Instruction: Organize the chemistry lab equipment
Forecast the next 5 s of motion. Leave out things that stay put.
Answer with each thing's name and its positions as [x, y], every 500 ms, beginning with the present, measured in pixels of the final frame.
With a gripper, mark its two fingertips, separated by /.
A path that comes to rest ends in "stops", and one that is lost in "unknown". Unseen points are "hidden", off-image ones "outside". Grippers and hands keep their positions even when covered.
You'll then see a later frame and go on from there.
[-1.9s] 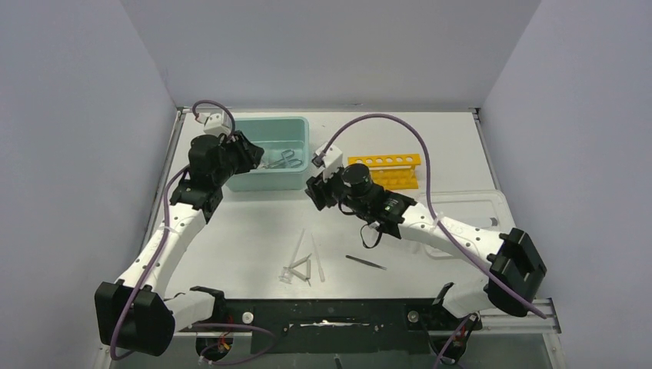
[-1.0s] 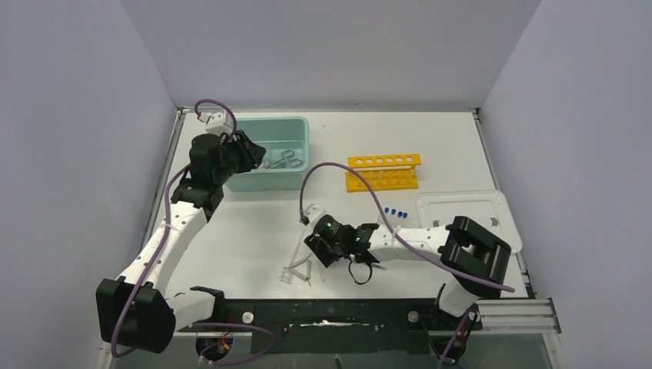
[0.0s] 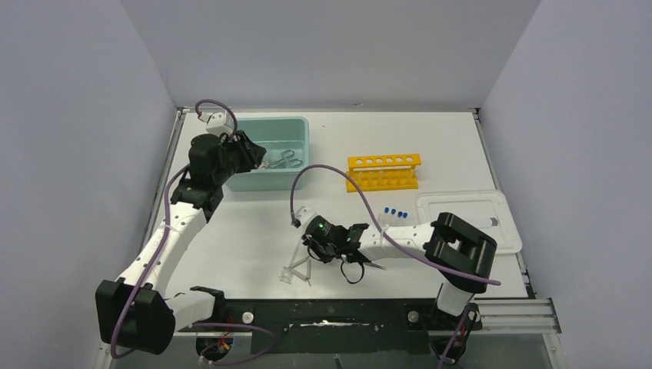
clear plastic pipette: [317, 257] [322, 190] [299, 140] [283, 142] [281, 160] stops
robot's left gripper: [257, 150]/[263, 149] [252, 147]/[257, 146] [241, 139]/[245, 138] [242, 142]/[246, 141] [255, 144]/[260, 144] [348, 213]/[351, 224] [364, 232]/[364, 243] [370, 254]/[369, 265] [374, 258]/[373, 265] [374, 264]/[373, 268] [376, 264]/[376, 265]
robot's right gripper: [320, 249]/[321, 249] [326, 202]/[326, 202] [292, 121]/[292, 121] [280, 137]/[281, 136] [284, 131]/[292, 121] [355, 127]/[371, 118] [388, 139]/[405, 134] [390, 150]/[406, 145] stops

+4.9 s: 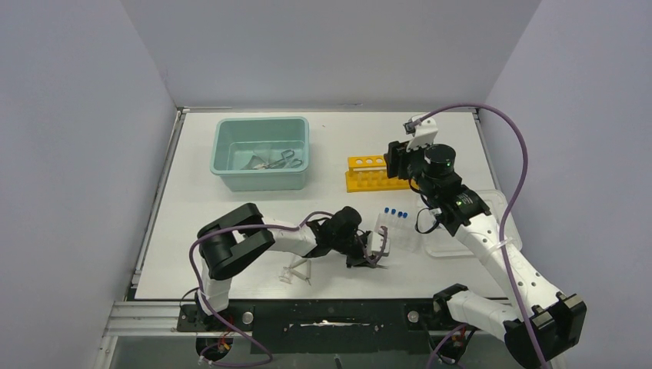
metal tweezers: [367, 263] [364, 246] [346, 208] [308, 161] [275, 151] [282, 158] [289, 162] [292, 161] hidden hidden [292, 161]
robot's left gripper: [376, 264]/[376, 265] [379, 256]/[378, 256] [371, 200]/[371, 201] [299, 110]/[299, 111] [284, 133]/[284, 133] [289, 152]/[290, 152] [290, 154]/[292, 156] [280, 141]/[296, 151] [285, 117]/[307, 125] [290, 204]/[306, 206] [295, 227]/[305, 228]
robot's right gripper: [388, 154]/[404, 149] [393, 152]/[409, 148] [410, 148]/[428, 146] [400, 152]/[417, 149] [394, 154]/[410, 151] [393, 155]/[409, 152] [393, 155]/[410, 152] [392, 156]/[409, 153] [374, 166]/[397, 159] [375, 167]/[398, 162] [374, 169]/[397, 164]

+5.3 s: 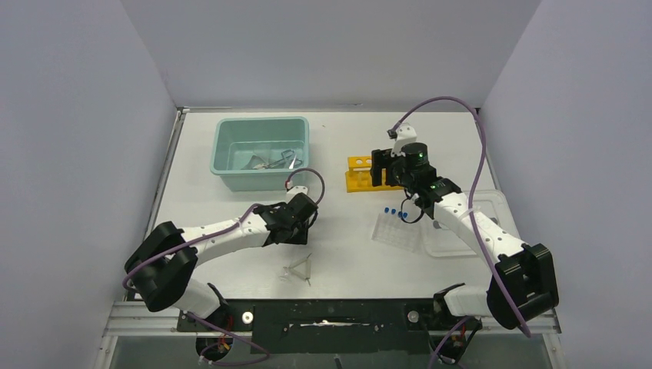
test tube brush: [292, 258] [292, 258] [293, 257] [300, 242] [311, 205] [295, 185] [278, 165] [269, 156] [272, 162] stops
robot's left gripper: [295, 237]/[302, 237] [292, 247]/[299, 248] [295, 249]/[297, 250] [298, 247]/[298, 247] [316, 194]/[316, 194] [270, 108]/[270, 108] [266, 124]/[266, 124] [276, 142]/[277, 142] [279, 152]/[281, 151] [276, 152]/[282, 150] [263, 135]/[275, 131]
robot's right gripper: [374, 171]/[396, 166] [375, 171]/[396, 167] [376, 172]/[397, 168] [379, 170]/[401, 167] [382, 168]/[404, 166] stops

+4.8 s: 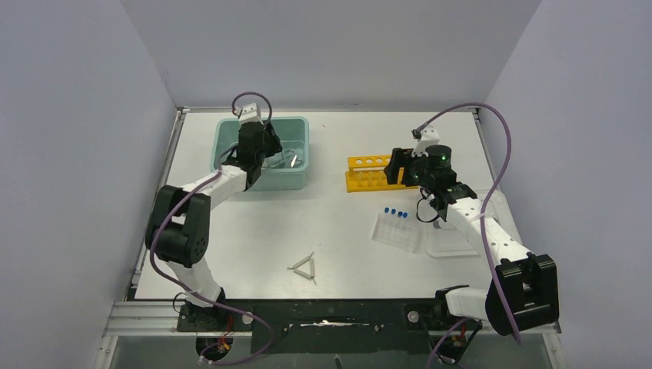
white clay triangle: [305, 268] [305, 268] [305, 268] [305, 268] [305, 268] [305, 268] [305, 268] [308, 267] [320, 236] [304, 186] [271, 151]
robot's left gripper: [267, 141]/[276, 138] [259, 138]/[271, 135] [261, 142]/[276, 139] [308, 192]/[321, 197] [306, 228]/[318, 235] [297, 241]/[308, 247] [298, 256]/[307, 262] [305, 259]/[306, 259] [317, 237]/[318, 237] [294, 147]/[296, 147] [255, 135]/[256, 135]
robot's right gripper: [388, 169]/[408, 168] [385, 169]/[406, 167] [379, 168]/[399, 165] [376, 170]/[397, 166] [375, 170]/[395, 167] [369, 175]/[390, 171] [367, 174]/[387, 170] [367, 174]/[388, 170] [369, 173]/[390, 169] [376, 168]/[397, 165] [379, 168]/[401, 165]

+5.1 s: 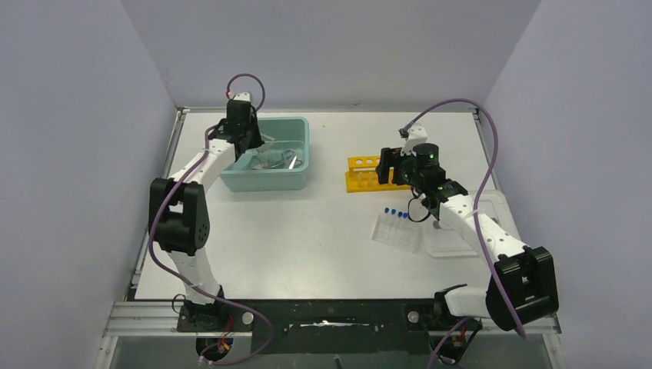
white clay triangle: [263, 142] [268, 155] [268, 154] [269, 155] [271, 157] [271, 157] hidden hidden hidden hidden hidden
robot's left gripper: [256, 140]/[257, 139] [260, 150]/[262, 149] [260, 148]/[262, 148] [259, 148]/[263, 148] [264, 145]/[269, 144] [277, 123]/[283, 123] [300, 132]/[307, 132] [302, 134]/[309, 135] stops
robot's right gripper: [379, 169]/[401, 166] [383, 169]/[404, 167] [384, 169]/[405, 167] [384, 169]/[406, 167] [386, 168]/[408, 166] [404, 162]/[426, 166] [435, 172]/[439, 175] [441, 185]/[450, 196] [447, 165]/[461, 187] [447, 177]/[461, 200] [447, 185]/[459, 204]

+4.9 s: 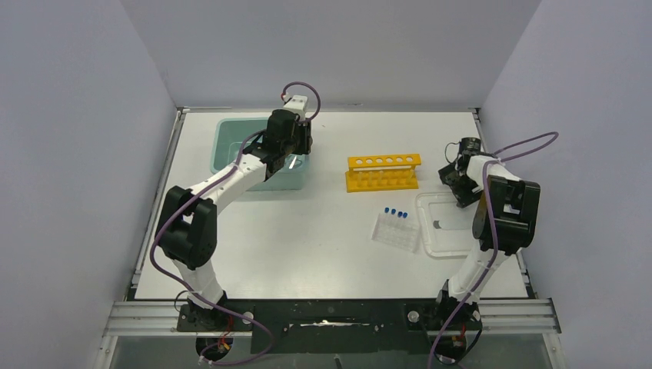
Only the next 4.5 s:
white plastic lid: [469, 222] [471, 220] [470, 213] [477, 201] [473, 197] [472, 199] [471, 199] [470, 196] [475, 191] [477, 181]
robot's left gripper: [304, 139]/[310, 140] [303, 139]/[309, 140] [304, 139]/[310, 140] [305, 139]/[311, 140] [311, 140]/[319, 142] [326, 137]/[336, 140] [326, 138]/[336, 141] [327, 138]/[336, 141] [331, 139]/[339, 141] [358, 140]/[368, 148]
robot's right gripper: [446, 184]/[459, 204] [452, 193]/[458, 199] [447, 186]/[453, 192] [453, 172]/[459, 178] [456, 160]/[458, 161] [445, 158]/[457, 169] [433, 172]/[449, 184] [443, 178]/[446, 181] [451, 164]/[456, 168] [455, 152]/[460, 157]

